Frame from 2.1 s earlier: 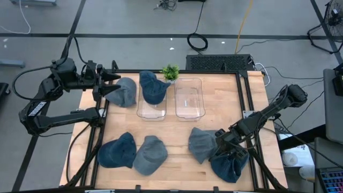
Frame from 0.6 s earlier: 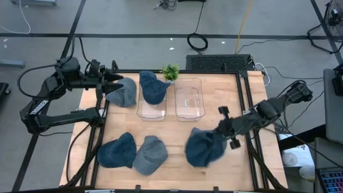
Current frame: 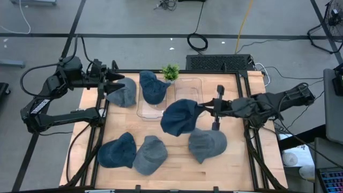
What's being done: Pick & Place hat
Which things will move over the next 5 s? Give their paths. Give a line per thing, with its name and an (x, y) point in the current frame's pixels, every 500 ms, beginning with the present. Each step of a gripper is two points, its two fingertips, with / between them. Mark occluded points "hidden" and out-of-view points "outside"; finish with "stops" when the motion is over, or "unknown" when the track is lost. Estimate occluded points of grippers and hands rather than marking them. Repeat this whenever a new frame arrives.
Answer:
dark blue baseball cap: (181, 117) (180, 116) (179, 115) (177, 106) (173, 95) (167, 92) (168, 87) (172, 81) (175, 76) (170, 73) (159, 73)
robot's left gripper: (125, 77)/(126, 85) (125, 77)/(126, 85) (126, 79)/(125, 88) (127, 70)/(126, 80) (131, 63)/(130, 75) (139, 65)/(136, 78) (146, 78)/(143, 87) (150, 80)/(148, 90) (160, 80)/(159, 87) (161, 79)/(162, 84) (161, 79)/(161, 80)
robot's right gripper: (198, 106)/(198, 106) (197, 104)/(197, 104) (195, 103)/(195, 103) (193, 93)/(193, 93) (190, 83)/(190, 83) (182, 80)/(182, 80) (182, 78)/(182, 78) (191, 69)/(191, 69) (194, 64)/(194, 64) (195, 64)/(195, 64) (192, 70)/(193, 69)

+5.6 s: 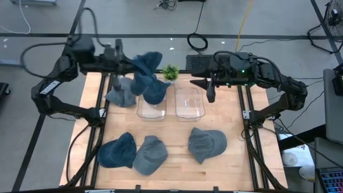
dark blue baseball cap: (146, 72) (144, 56) (146, 45) (158, 49) (160, 51) (159, 52) (167, 64) (177, 79) (185, 93) (184, 99) (183, 105)
robot's left gripper: (142, 65)/(142, 65) (134, 53)/(134, 53) (138, 41)/(138, 41) (150, 46)/(151, 46) (154, 48)/(154, 48) (155, 50)/(155, 51) (155, 57)/(156, 66) (154, 66)/(151, 82) (154, 77)/(150, 91) (157, 80)/(153, 95) (161, 89)/(156, 103)
robot's right gripper: (190, 82)/(191, 76) (175, 81)/(177, 70) (161, 80)/(166, 71) (156, 79)/(161, 71) (158, 76)/(160, 73) (159, 77)/(159, 77) (180, 77)/(180, 77) (201, 84)/(201, 84) (202, 106)/(202, 106) (203, 112)/(203, 112) (196, 110)/(196, 110)

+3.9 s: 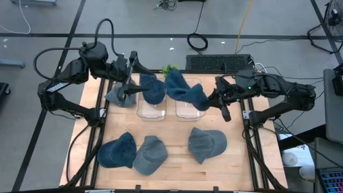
dark blue baseball cap: (185, 91) (184, 98) (183, 105) (182, 105) (182, 104) (181, 104) (180, 103) (180, 103) (174, 100) (161, 96) (155, 93)
robot's left gripper: (154, 75)/(150, 89) (156, 79)/(152, 94) (160, 87)/(156, 101) (163, 98)/(157, 110) (162, 98)/(157, 110) (161, 101)/(158, 108) (161, 103)/(160, 104) (161, 104)/(160, 105) (160, 100)/(159, 101) (147, 88)/(147, 89) (131, 81)/(131, 82)
robot's right gripper: (201, 104)/(201, 104) (204, 111)/(204, 111) (198, 111)/(198, 111) (196, 110)/(196, 110) (196, 110)/(196, 110) (196, 110)/(196, 110) (195, 109)/(195, 109) (195, 109)/(195, 109) (192, 105)/(191, 103) (197, 93)/(197, 87) (201, 71)/(202, 64)

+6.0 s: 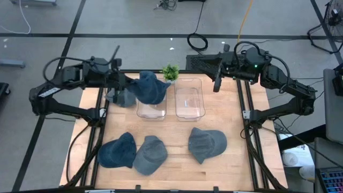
dark blue baseball cap: (147, 90) (153, 95) stops
robot's left gripper: (136, 82)/(136, 83) (147, 89)/(146, 90) (148, 89)/(148, 90) (147, 89)/(147, 90) (148, 85)/(149, 88) (148, 78)/(151, 88) (138, 79)/(141, 91) (124, 87)/(124, 97) (112, 92)/(111, 103) (109, 108)/(109, 116) (104, 119)/(106, 124)
robot's right gripper: (197, 67)/(200, 61) (197, 68)/(200, 61) (198, 70)/(200, 63) (198, 70)/(200, 63) (192, 75)/(194, 69) (192, 75)/(194, 68) (194, 74)/(197, 66) (195, 74)/(197, 66) (195, 74)/(197, 67) (195, 74)/(197, 67) (194, 78)/(196, 71)

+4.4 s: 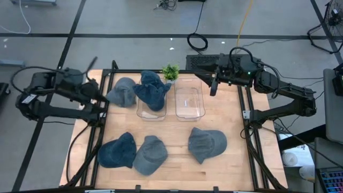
dark blue baseball cap: (118, 152) (118, 152) (118, 152) (118, 152) (118, 152) (118, 152) (118, 152) (119, 154) (118, 153) (123, 146) (127, 133)
robot's left gripper: (110, 103)/(109, 112) (104, 117)/(106, 122) (106, 128)/(108, 133) (108, 132)/(112, 139) (110, 129)/(116, 139) (112, 136)/(119, 144) (114, 140)/(120, 148) (117, 143)/(121, 148) (117, 144)/(117, 144) (122, 138)/(122, 138) (128, 127)/(128, 127)
robot's right gripper: (195, 74)/(197, 67) (194, 78)/(196, 71) (194, 79)/(195, 72) (194, 81)/(195, 73) (194, 79)/(196, 71) (194, 80)/(195, 72) (194, 80)/(195, 72) (194, 80)/(195, 72) (194, 77)/(196, 69) (195, 72)/(198, 64) (195, 73)/(197, 66)

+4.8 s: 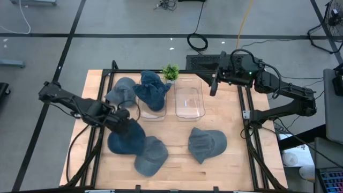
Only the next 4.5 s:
dark blue baseball cap: (127, 138) (128, 126) (128, 114) (136, 90) (145, 66) (152, 65) (159, 64) (167, 63) (172, 72) (178, 82)
robot's left gripper: (125, 130)/(125, 130) (126, 119)/(126, 119) (124, 107)/(124, 107) (129, 85)/(129, 85) (134, 64)/(134, 64) (140, 55)/(140, 55) (154, 56)/(154, 56) (155, 57)/(155, 57) (149, 62)/(150, 65) (137, 68)/(134, 78)
robot's right gripper: (195, 73)/(197, 66) (194, 76)/(196, 68) (194, 78)/(195, 70) (195, 82)/(195, 74) (194, 82)/(193, 71) (182, 81)/(181, 68) (173, 88)/(172, 76) (173, 81)/(173, 81) (181, 83)/(181, 83) (193, 93)/(193, 93)

